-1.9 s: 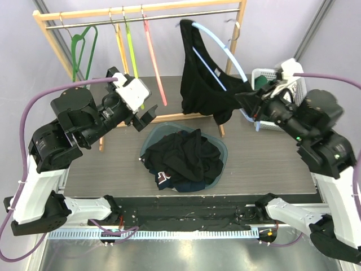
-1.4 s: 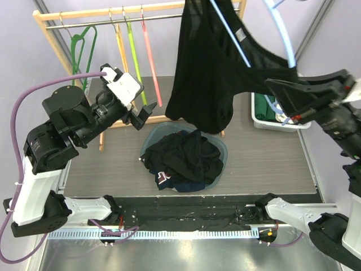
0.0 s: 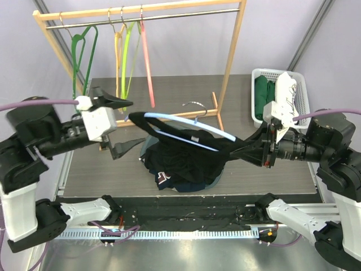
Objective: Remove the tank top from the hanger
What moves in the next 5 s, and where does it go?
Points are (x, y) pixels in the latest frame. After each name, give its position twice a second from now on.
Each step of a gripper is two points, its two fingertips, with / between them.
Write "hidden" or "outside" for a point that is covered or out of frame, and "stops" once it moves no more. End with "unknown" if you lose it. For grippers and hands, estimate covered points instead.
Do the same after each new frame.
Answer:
black tank top: (186, 147) (184, 149) (184, 151) (178, 150) (178, 144) (176, 138) (175, 138) (175, 138) (175, 138) (177, 140) (183, 141)
light blue hanger: (195, 133) (188, 136) (184, 137) (179, 135) (175, 120) (172, 111) (172, 111) (171, 111) (171, 112) (171, 115) (168, 120)
robot's left gripper: (136, 103)/(147, 137) (156, 113)/(161, 146) (168, 118)/(170, 139) (170, 122)/(171, 125) (167, 105)/(168, 109) (165, 96)/(167, 100) (164, 97)/(165, 100) (164, 98)/(165, 101) (164, 98)/(165, 101) (164, 99)/(165, 102) (160, 108)/(161, 112)
robot's right gripper: (229, 150)/(230, 147) (219, 148)/(219, 145) (217, 148)/(217, 145) (216, 141)/(217, 134) (238, 127)/(250, 117) (208, 129)/(215, 123) (208, 124)/(216, 115) (206, 124)/(216, 116) (205, 125)/(215, 117) (208, 120)/(208, 120) (231, 108)/(231, 108)

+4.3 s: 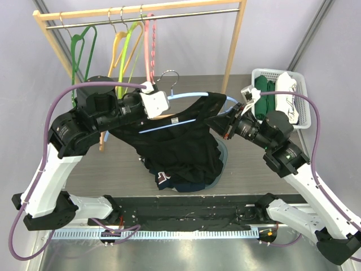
black tank top: (175, 139) (182, 141) (187, 141) (185, 147) (180, 149) (178, 151) (179, 155) (180, 155) (180, 155) (182, 154) (186, 143)
light blue hanger: (171, 112) (170, 120) (161, 121) (163, 118) (177, 111) (186, 117) (182, 134) (183, 137) (183, 138) (197, 142) (233, 127)
robot's left gripper: (164, 98)/(165, 101) (162, 106)/(163, 110) (155, 108)/(156, 111) (153, 106)/(155, 109) (167, 93)/(168, 97) (179, 103)/(180, 107) (177, 118)/(177, 121) (178, 122)/(178, 125) (180, 123)/(180, 126) (195, 118)/(195, 121) (194, 74)/(202, 108)
robot's right gripper: (205, 120)/(206, 120) (222, 114)/(222, 114) (241, 112)/(241, 112) (241, 121)/(241, 121) (230, 133)/(245, 127) (259, 130)/(279, 109) (221, 128)/(235, 106) (214, 139)/(221, 115) (207, 138)/(212, 121) (220, 140)/(221, 137) (247, 133)/(248, 131)

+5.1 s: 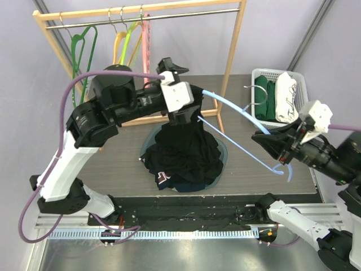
black tank top: (186, 141) (189, 140) (189, 141) (189, 142) (189, 143) (189, 142) (188, 138) (187, 138) (189, 149) (189, 151) (191, 152)
light blue hanger: (237, 125) (241, 124) (234, 124) (230, 124) (229, 126) (231, 127) (251, 128) (272, 125) (256, 118) (251, 113) (248, 117)
robot's left gripper: (189, 71)/(199, 105) (174, 69)/(192, 98) (180, 94)/(193, 117) (190, 99)/(197, 108) (196, 104)/(196, 105) (190, 91)/(190, 91) (184, 78)/(184, 79) (186, 79)/(187, 79) (189, 129)/(189, 129) (185, 157)/(185, 157) (189, 158)/(189, 159)
robot's right gripper: (252, 133)/(254, 130) (257, 132)/(259, 130) (248, 130)/(250, 128) (243, 129)/(245, 127) (241, 130)/(243, 128) (245, 135)/(246, 133) (265, 138)/(267, 136) (306, 146)/(309, 144) (264, 122)/(267, 121) (258, 116)/(260, 116) (254, 120)/(257, 119)

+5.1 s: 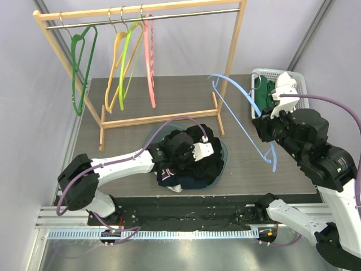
black tank top: (191, 152) (192, 154) (187, 154) (184, 155) (182, 154) stops
light blue hanger: (248, 117) (241, 107) (228, 88) (222, 80) (215, 66) (207, 51) (205, 47) (203, 45) (195, 41) (184, 35) (186, 44)
robot's left gripper: (190, 159)/(190, 159) (191, 162)/(192, 163) (180, 155)/(185, 168) (169, 140)/(177, 161) (169, 107)/(182, 135) (116, 91)/(137, 120) (122, 92)/(142, 118) (128, 90)/(148, 116) (131, 90)/(149, 116) (133, 91)/(152, 116) (132, 90)/(152, 113)
robot's right gripper: (254, 120)/(256, 119) (246, 109)/(249, 108) (234, 89)/(236, 89) (229, 81)/(231, 80) (221, 65)/(224, 64) (210, 53)/(213, 52) (212, 47)/(215, 45) (207, 48)/(210, 47) (200, 49)/(202, 48) (185, 55)/(191, 52) (181, 78)/(201, 67)

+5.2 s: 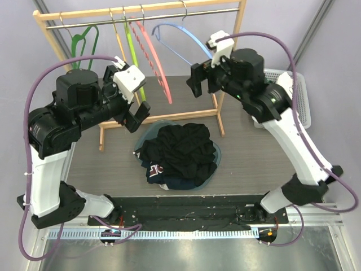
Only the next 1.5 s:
light blue hanger: (189, 51) (186, 52) (184, 54) (182, 55)
robot's left gripper: (129, 90)/(149, 113) (101, 106)/(125, 122) (99, 148)/(122, 158) (96, 147)/(119, 155)
robot's right gripper: (189, 81)/(210, 70) (219, 115)/(241, 106) (236, 127)/(260, 127) (238, 131)/(261, 132)

